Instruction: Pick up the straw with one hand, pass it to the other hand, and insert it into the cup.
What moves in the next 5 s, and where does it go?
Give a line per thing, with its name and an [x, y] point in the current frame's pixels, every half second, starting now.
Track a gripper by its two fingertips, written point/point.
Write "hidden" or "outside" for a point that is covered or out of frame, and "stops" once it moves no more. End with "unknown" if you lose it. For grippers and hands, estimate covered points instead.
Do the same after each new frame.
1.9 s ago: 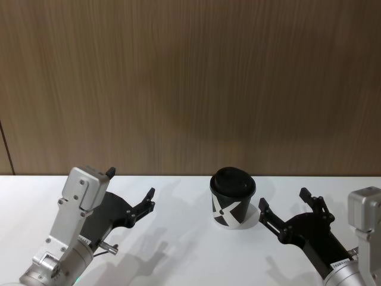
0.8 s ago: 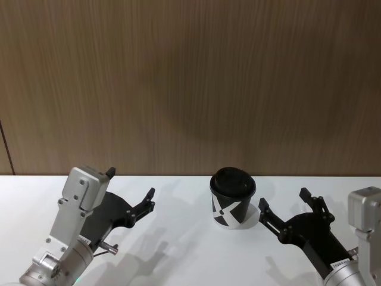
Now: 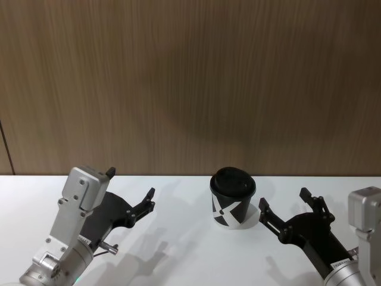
robot's right gripper: [264, 200]/[304, 190] [270, 206]/[310, 195] [279, 220]/[319, 208] [286, 237]/[326, 228] [296, 250]/[335, 245] [299, 260]/[338, 253] [300, 265]/[340, 257] [301, 267]/[340, 261] [300, 272]/[338, 264] [301, 273]/[339, 266] [302, 276]/[340, 267]

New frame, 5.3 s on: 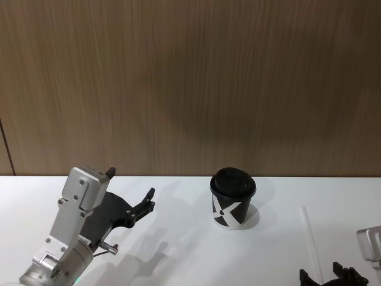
white straw: [312, 243] [312, 243] [312, 243] [312, 243] [312, 243] [312, 243] [313, 243] [311, 243] [305, 243] [312, 242] [342, 214]
robot's right gripper: [305, 276]/[337, 267] [307, 275]/[335, 268] [309, 275]/[333, 269] [311, 275]/[332, 269] [313, 275]/[330, 270] [315, 274]/[329, 271] [317, 274]/[327, 271] [319, 274]/[326, 272] [321, 274]/[325, 273] [333, 269]/[334, 269] [359, 244]/[361, 244]

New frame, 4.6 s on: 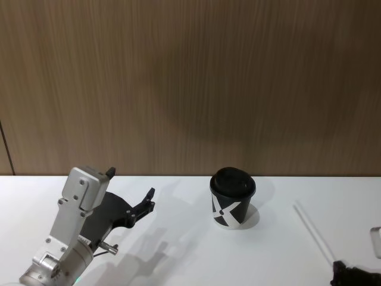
white straw: [317, 241] [349, 207] [372, 168] [374, 131] [354, 114] [311, 112] [281, 111] [269, 111] [265, 111] stops
robot's left gripper: [114, 169]/[152, 189] [114, 169]/[152, 189] [114, 169]/[152, 189] [114, 169]/[152, 189] [114, 169]/[152, 189] [114, 169]/[152, 189] [114, 169]/[152, 189] [114, 169]/[152, 189] [121, 165]/[158, 187] [136, 161]/[169, 182] [158, 155]/[187, 174]
robot's right gripper: [337, 265]/[338, 265] [364, 239]/[365, 239] outside outside [380, 162]/outside [340, 163]/[342, 162] [313, 163]/[314, 162] [302, 163]/[304, 162] [299, 163]/[300, 162] stops

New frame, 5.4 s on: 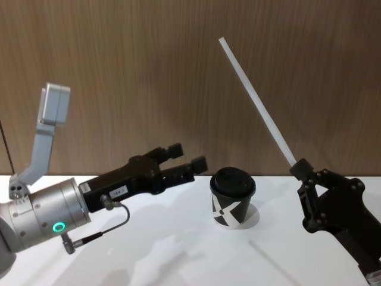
robot's left gripper: [181, 147]/[205, 161] [206, 128]/[224, 137] [218, 123]/[235, 127] [232, 124]/[248, 126] [242, 119]/[256, 120] [253, 114]/[267, 114] [260, 113]/[274, 112] [264, 113]/[279, 112] [268, 112]/[279, 111] [270, 113]/[273, 112] [269, 114]/[269, 114]

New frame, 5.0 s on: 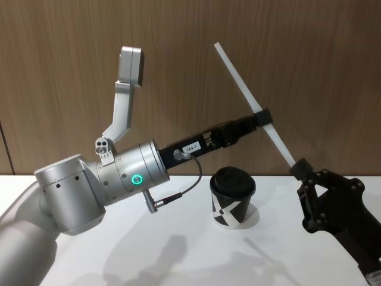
white straw: [260, 114] [260, 114] [255, 116] [245, 122] [239, 124] [239, 121] [242, 124] [244, 127] [245, 130] [246, 132] [246, 133]
robot's left gripper: [269, 114]/[269, 114] [268, 113]/[269, 113] [264, 115]/[264, 115] [252, 125]/[253, 125] [242, 129]/[244, 129] [244, 124]/[245, 125] [246, 126]/[247, 127] [248, 130]/[249, 131] [248, 133]/[249, 134] stops
robot's right gripper: [298, 163]/[299, 162] [289, 165]/[304, 154] [278, 172]/[313, 147] [276, 175]/[316, 146] stops

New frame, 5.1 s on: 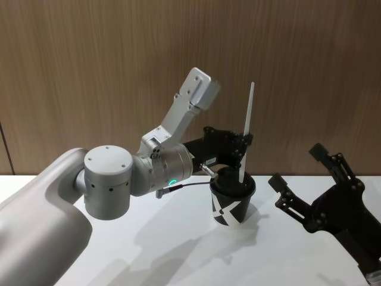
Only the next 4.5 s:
white straw: [246, 133] [247, 137] [244, 157] [241, 181] stops
robot's left gripper: [249, 135]/[250, 136] [250, 138]/[251, 139] [249, 139]/[251, 141] [244, 136]/[258, 146] [237, 131]/[264, 152] [228, 129]/[258, 152] [219, 115]/[252, 140] [208, 102]/[243, 127] stops
robot's right gripper: [276, 175]/[316, 146] [276, 175]/[316, 146] [276, 175]/[316, 146] [276, 175]/[316, 146] [276, 172]/[317, 144] [285, 118]/[331, 99] [287, 98]/[332, 86] [279, 133]/[322, 117] [275, 149]/[316, 131] [274, 153]/[314, 136]

